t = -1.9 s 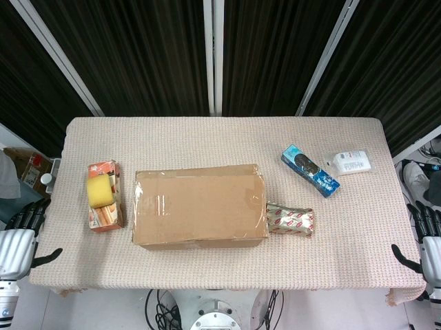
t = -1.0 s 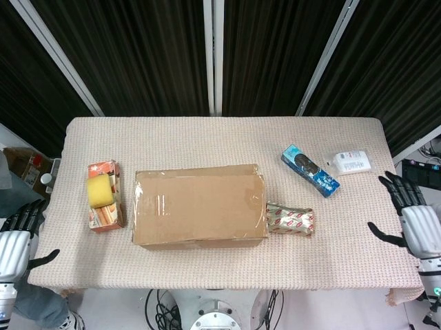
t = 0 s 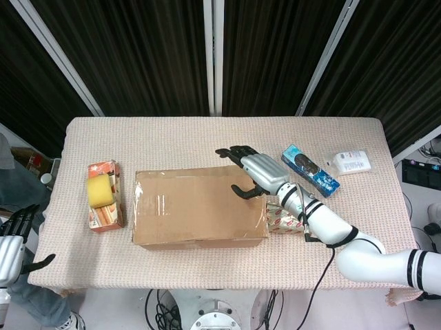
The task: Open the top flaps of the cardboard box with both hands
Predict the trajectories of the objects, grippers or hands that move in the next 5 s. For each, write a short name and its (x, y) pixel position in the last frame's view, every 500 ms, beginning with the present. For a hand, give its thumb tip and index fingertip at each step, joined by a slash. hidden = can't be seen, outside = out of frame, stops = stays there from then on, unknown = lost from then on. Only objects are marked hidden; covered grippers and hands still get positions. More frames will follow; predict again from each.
cardboard box: (200, 207) (200, 207) (200, 207) (198, 208) (199, 208) (199, 225) (200, 223) stops
left robot hand: (54, 255)/(39, 205) (55, 255)/(40, 205) (57, 254)/(42, 204) (59, 252)/(44, 201) (63, 252)/(49, 201) (65, 252)/(53, 201) (98, 237)/(91, 184) (151, 231)/(153, 178) (198, 232)/(208, 181) (197, 228)/(210, 179) (192, 216)/(205, 168)
right robot hand: (232, 186)/(216, 151) (235, 188)/(224, 164) (239, 191)/(233, 174) (247, 195)/(239, 178) (257, 224)/(243, 208) (272, 264)/(252, 252) (311, 214)/(300, 177) (353, 183)/(357, 136) (382, 171)/(397, 125) (379, 172)/(395, 126) (378, 173)/(392, 126)

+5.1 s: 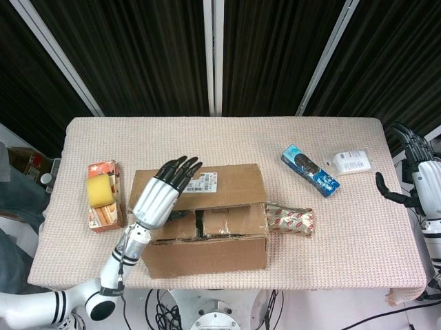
cardboard box: (200, 221) (201, 211) (201, 220) (201, 220) (201, 220) (201, 220) (201, 220) (209, 221) stops
left robot hand: (190, 212)/(202, 164) (170, 153)/(168, 109) (164, 135)/(154, 85) (129, 165)/(113, 113) (68, 221)/(43, 173) (45, 233)/(10, 188) (41, 234)/(4, 190) (43, 233)/(6, 188) (48, 231)/(13, 186) (56, 230)/(25, 184) (66, 229)/(37, 182)
right robot hand: (378, 173)/(391, 126) (380, 173)/(397, 126) (380, 174)/(396, 127) (354, 184)/(354, 141) (276, 202)/(244, 179) (222, 219)/(199, 208) (216, 219)/(196, 208) (224, 217)/(206, 207) (239, 212)/(222, 196) (262, 210)/(242, 194) (284, 205)/(261, 194)

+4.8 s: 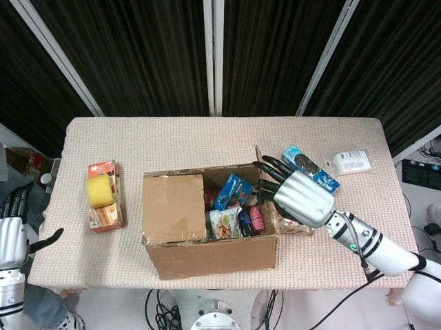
cardboard box: (211, 219) (214, 218) (219, 217) (220, 219) (220, 219) (220, 219) (220, 219) (220, 219) (218, 219) (211, 219) (206, 218)
left robot hand: (63, 229)/(33, 183) (70, 229)/(44, 181) (77, 229)/(54, 180) (79, 228)/(56, 180) (127, 211)/(126, 166) (198, 242)/(209, 202) (242, 262)/(253, 226) (233, 248)/(238, 214) (217, 241)/(216, 208) (202, 237)/(200, 202) (189, 230)/(186, 191)
right robot hand: (277, 207)/(254, 195) (295, 203)/(271, 193) (316, 199)/(289, 191) (337, 198)/(308, 184) (376, 195)/(373, 158) (402, 197)/(407, 151) (418, 198)/(425, 151) (418, 198)/(425, 151) (413, 198)/(422, 151) (407, 197)/(417, 152) (399, 195)/(408, 152)

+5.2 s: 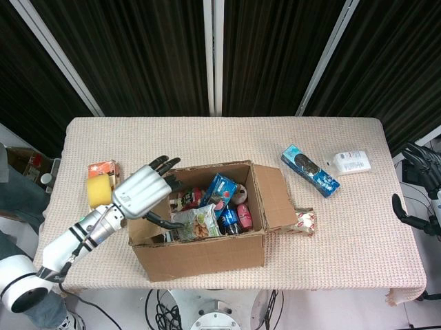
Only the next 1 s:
cardboard box: (206, 218) (203, 218) (189, 219)
left robot hand: (183, 225)/(180, 185) (146, 217)/(137, 179) (114, 210)/(99, 179)
right robot hand: (395, 195)/(403, 152) (383, 195)/(388, 153) (381, 196)/(384, 154)

